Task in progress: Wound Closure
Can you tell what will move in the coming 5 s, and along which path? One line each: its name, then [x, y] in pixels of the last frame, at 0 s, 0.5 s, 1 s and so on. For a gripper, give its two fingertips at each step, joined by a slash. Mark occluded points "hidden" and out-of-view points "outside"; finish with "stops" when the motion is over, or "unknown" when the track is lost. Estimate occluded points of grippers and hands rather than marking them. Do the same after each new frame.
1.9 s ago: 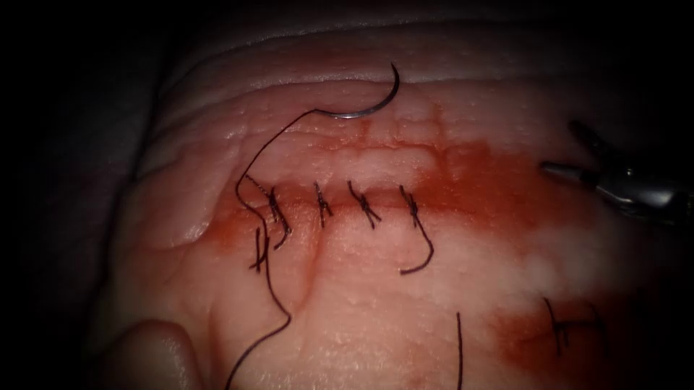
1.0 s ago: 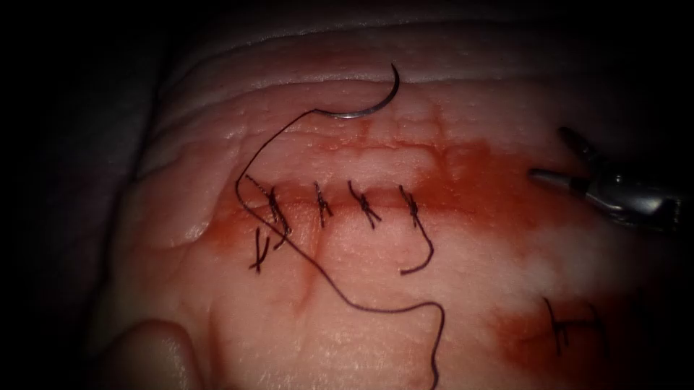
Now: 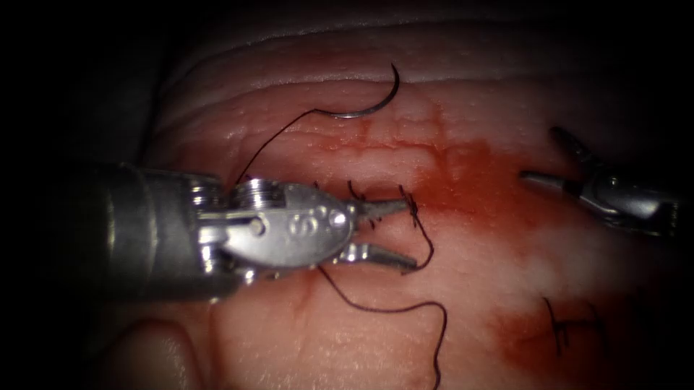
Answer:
short black suture tail: [425, 255] [425, 255] [425, 255] [425, 255] [426, 254] [421, 248] [393, 224] [389, 220] [396, 224] [400, 231] [404, 237]
left gripper: [408, 204]/[418, 265] [400, 229]/[409, 283] [403, 236]/[410, 271] [404, 242]/[410, 280] [406, 255]/[411, 290] [408, 260]/[409, 266] [387, 225]/[388, 231] [381, 221]/[381, 227] [389, 227]/[390, 233] [394, 236]/[395, 242] [399, 245]/[399, 251]
right gripper: [552, 129]/[519, 174] [542, 134]/[509, 182] [537, 137]/[504, 185] [536, 138]/[503, 186] [533, 140]/[501, 188] [523, 146]/[491, 195] [486, 165]/[460, 219] [417, 189]/[398, 247] [383, 183]/[368, 243] [372, 189]/[364, 225] [362, 195]/[360, 208]

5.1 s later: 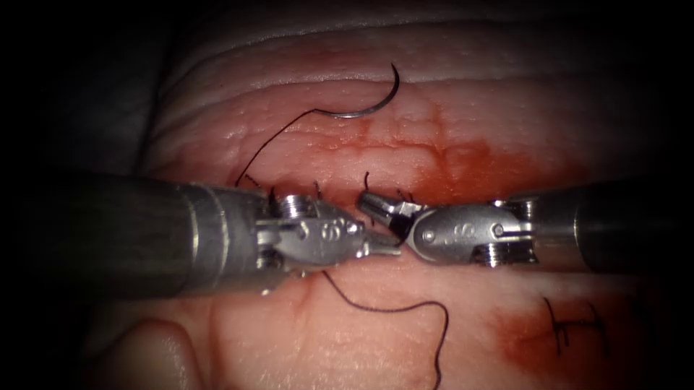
curved suture needle: [372, 104] [372, 104] [372, 104] [372, 104] [372, 104] [372, 104] [372, 104] [377, 101] [395, 81] [427, 67] [435, 119]
long black suture thread: [309, 260] [309, 260] [309, 260] [309, 260] [309, 260] [309, 260] [309, 260] [291, 242] [264, 208] [270, 196] [282, 185]
short black suture tail: [404, 238] [351, 248] [241, 274] [253, 283] stops
left gripper: [400, 247]/[400, 252] [338, 263]/[338, 270] [226, 285]/[226, 291] [234, 245]/[241, 320] [309, 184]/[322, 236] [384, 124]/[403, 152] [407, 90]/[429, 110] [404, 102]/[410, 110] [417, 90]/[420, 96] [447, 79]/[447, 85] [460, 133]/[457, 144]
right gripper: [360, 196]/[359, 205] [388, 159]/[365, 222] [474, 127]/[452, 193] [468, 133]/[448, 199] [483, 134]/[462, 198] [497, 135]/[477, 198] [503, 136]/[484, 198] [501, 138]/[481, 199] [503, 138]/[484, 197] [524, 134]/[504, 191] [547, 128]/[527, 183]

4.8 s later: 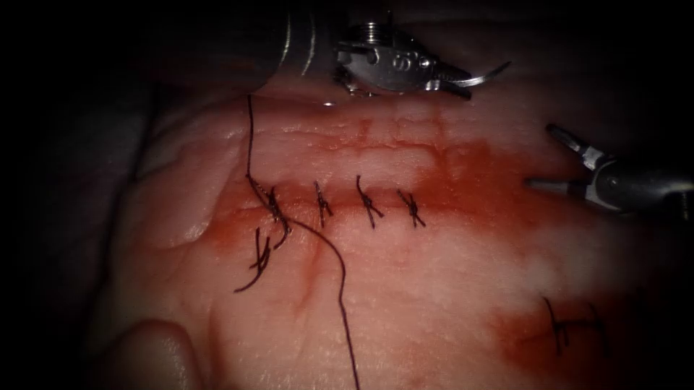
curved suture needle: [451, 79] [410, 178] [423, 225] [429, 257] [438, 272] [441, 278] [446, 264] [449, 250] [448, 237] [447, 226] [446, 216]
long black suture thread: [280, 195] [286, 171] [314, 170] [334, 178] [346, 183] [347, 184] [350, 180] [356, 177] [363, 175] [362, 170] [360, 166]
left gripper: [471, 90]/[470, 97] [444, 198]/[438, 214] [451, 252]/[441, 270] [452, 294]/[441, 312] [462, 312]/[448, 331] [466, 317]/[452, 337] [464, 273]/[418, 343] [465, 245]/[413, 336] [468, 247]/[440, 316] [468, 259]/[450, 305] [468, 272]/[460, 295]
right gripper: [547, 128]/[526, 183] [549, 129]/[529, 183] [515, 149]/[512, 191] [471, 182]/[483, 225] [422, 205]/[440, 249] [401, 223]/[422, 259] [415, 223]/[428, 241] [428, 218]/[434, 226] [433, 206]/[435, 215] [429, 200]/[431, 208] [425, 193]/[427, 201]

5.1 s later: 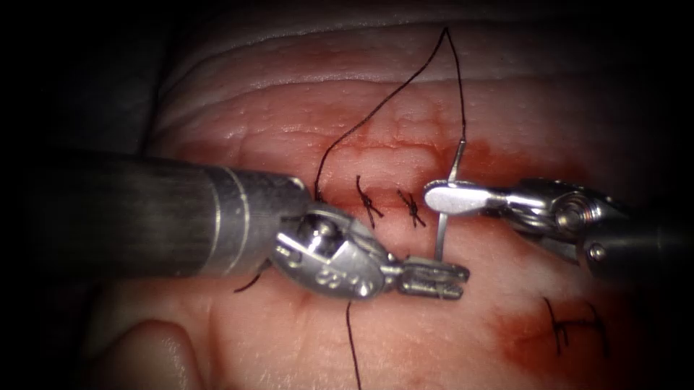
curved suture needle: [446, 213] [455, 210] [462, 209] [463, 218] [467, 214] [477, 187] [487, 160] [480, 152] [469, 149] [464, 148] [460, 149]
long black suture thread: [360, 165] [362, 161] [363, 159] [364, 161] [375, 160] [401, 153] [426, 146] [427, 145] [421, 144] [418, 148] [415, 157]
left gripper: [468, 274]/[462, 292] [479, 270]/[472, 288] [485, 270]/[478, 289] [484, 245]/[462, 310] [481, 227]/[453, 317] [475, 229]/[459, 299] [469, 232]/[466, 280] [456, 234]/[457, 275] [441, 236]/[444, 272] [435, 238]/[438, 275] [432, 239]/[435, 279]
right gripper: [424, 192]/[426, 199] [428, 192]/[431, 205] [431, 192]/[434, 209] [434, 199]/[436, 210] [441, 191]/[442, 198] [455, 156]/[455, 166] [469, 122]/[467, 135] [466, 110]/[463, 126] [459, 105]/[454, 123] [455, 105]/[450, 123] [451, 112]/[445, 130]

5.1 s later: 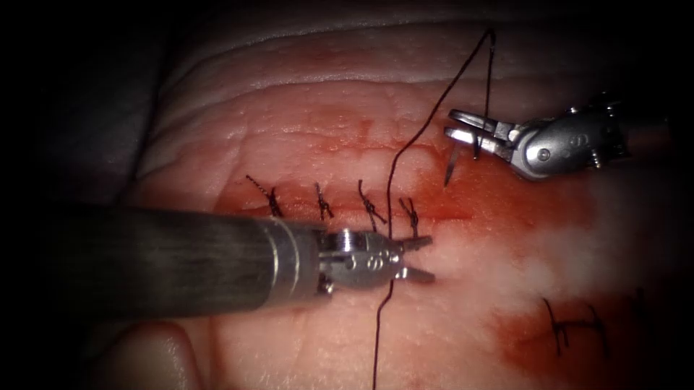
curved suture needle: [460, 149] [451, 184] [444, 214] [446, 219] [446, 223] [443, 227] [440, 231] [438, 235] [436, 241] [434, 246] [451, 241]
long black suture thread: [414, 159] [396, 191] [382, 215] [385, 212] [388, 208] [384, 210] [381, 211] [378, 213] [376, 217] [374, 218] [386, 209]
left gripper: [432, 239]/[435, 280] [430, 240]/[432, 281] [428, 241]/[430, 283] [427, 240]/[428, 283] [426, 240]/[427, 282] [425, 240]/[427, 283] [424, 241]/[426, 283] [423, 242]/[425, 284] [422, 246]/[423, 287] [420, 252]/[422, 294] [429, 255]/[432, 297]
right gripper: [450, 114]/[445, 132] [438, 146]/[433, 163] [429, 174]/[424, 191] [432, 186]/[427, 202] [433, 190]/[427, 206] [429, 195]/[423, 212] [424, 200]/[418, 218] [420, 206]/[414, 224] [415, 211]/[411, 230] [414, 222]/[410, 238] [429, 217]/[424, 235]

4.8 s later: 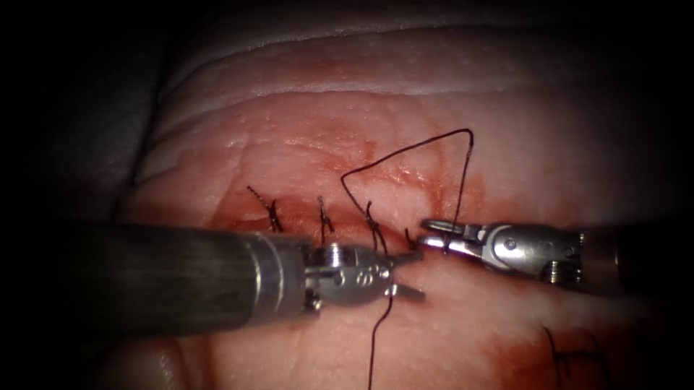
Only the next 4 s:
curved suture needle: [442, 247] [463, 232] [469, 213] [459, 202] [449, 204] [444, 226] [442, 237] stops
long black suture thread: [378, 214] [397, 201] [416, 190] [412, 171] [402, 163] [389, 174] [385, 185] [387, 189] [390, 193]
left gripper: [423, 255]/[425, 297] [439, 256]/[441, 297] [442, 269]/[444, 308] [442, 274]/[443, 312] [440, 276]/[442, 314] [437, 276]/[438, 314] stops
right gripper: [422, 223]/[418, 241] [439, 208]/[435, 226] [448, 183]/[446, 202] [439, 165]/[438, 182] [425, 168]/[425, 181] [418, 195]/[419, 205] [416, 207]/[417, 217] [414, 203]/[416, 213] [413, 200]/[415, 209]

